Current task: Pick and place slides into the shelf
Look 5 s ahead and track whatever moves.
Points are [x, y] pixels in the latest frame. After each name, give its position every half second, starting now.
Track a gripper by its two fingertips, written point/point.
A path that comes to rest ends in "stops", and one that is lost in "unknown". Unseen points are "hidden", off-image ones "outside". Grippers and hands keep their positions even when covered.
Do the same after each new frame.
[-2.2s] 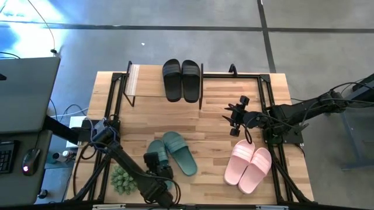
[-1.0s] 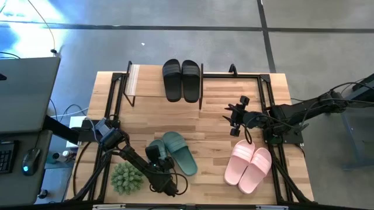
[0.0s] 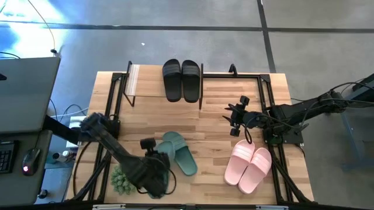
green slide sandal: [161, 170] [157, 141] [145, 126] [141, 116] [143, 108] stops
robot's left gripper: [160, 153]/[160, 153] [159, 125]/[159, 125] [135, 115]/[135, 115] [144, 104]/[144, 104] [142, 94]/[142, 94] [144, 94]/[144, 94] [141, 95]/[141, 95] stops
robot's right gripper: [222, 116]/[224, 109] [222, 116]/[224, 110] [221, 116]/[223, 110] [220, 117]/[221, 110] [220, 116]/[221, 110] [219, 118]/[221, 111] [214, 110]/[217, 104] [207, 102]/[209, 98] [200, 100]/[202, 96] stops

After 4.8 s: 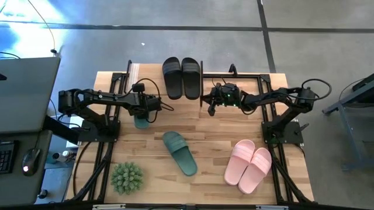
robot's left gripper: [141, 95]/[141, 95] [141, 96]/[141, 97] [141, 95]/[142, 102] [142, 103]/[143, 110] [147, 126]/[147, 133] [146, 135]/[145, 136] [149, 130]/[149, 131] [151, 122]/[151, 122] [150, 133]/[150, 133] [142, 135]/[142, 135] [141, 129]/[141, 129]

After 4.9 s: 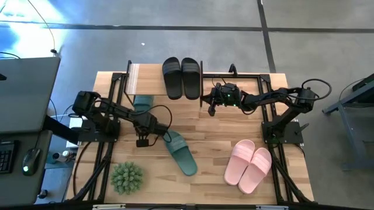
green slide sandal: [142, 107] [142, 99] [143, 96] stops
robot's left gripper: [141, 130]/[141, 130] [144, 122]/[144, 122] [144, 119]/[144, 119] [144, 116]/[144, 116] [143, 118]/[143, 118] [145, 121]/[146, 124] [161, 132]/[162, 137] [174, 144]/[175, 150] [192, 155]/[192, 162] [181, 152]/[182, 157] [177, 147]/[178, 151]

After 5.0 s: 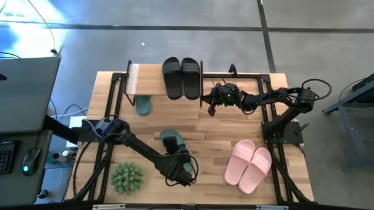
green slide sandal: [177, 151] [175, 149] [170, 142] [166, 134] [164, 126] [162, 118] [162, 111] [161, 109] [159, 110] stops
robot's left gripper: [177, 147]/[178, 151] [174, 141]/[174, 145] [170, 136]/[170, 137] [157, 123]/[157, 123] [157, 117]/[157, 117] [158, 107]/[158, 107] [161, 103]/[161, 103] [156, 101]/[156, 101] [154, 102]/[154, 103] [152, 100]/[152, 106] [158, 112]/[158, 119]

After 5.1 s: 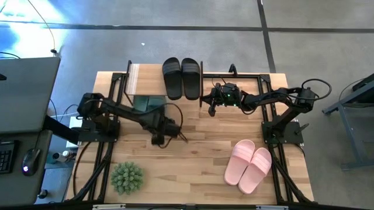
green slide sandal: [157, 110] [157, 110] [157, 110] [157, 107] [157, 101] [157, 97] stops
robot's left gripper: [160, 121]/[160, 128] [161, 146]/[161, 148] [159, 137]/[159, 138] [159, 129]/[159, 129] [159, 120]/[159, 120] [158, 116]/[158, 116] [160, 124]/[160, 125] [178, 139]/[176, 146] [190, 153]/[187, 162] [181, 139]/[179, 147] [171, 129]/[171, 137]

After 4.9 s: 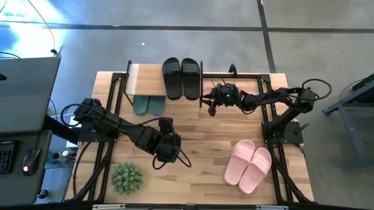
pink slide sandal: [240, 162] [240, 162] [240, 162] [240, 162] [240, 162] [240, 162] [240, 162] [240, 162] [239, 162] [236, 159] [231, 156]
robot's left gripper: [174, 133]/[174, 141] [162, 115]/[164, 123] [149, 107]/[151, 115] [150, 108]/[152, 116] stops
robot's right gripper: [201, 100]/[202, 97] [209, 106]/[210, 103] [223, 124]/[224, 119] [232, 141]/[233, 135] [228, 164]/[230, 159] [243, 173]/[245, 171] [247, 167]/[250, 164] [242, 163]/[246, 158] [242, 160]/[245, 156] [240, 154]/[240, 154] [225, 146]/[225, 146]

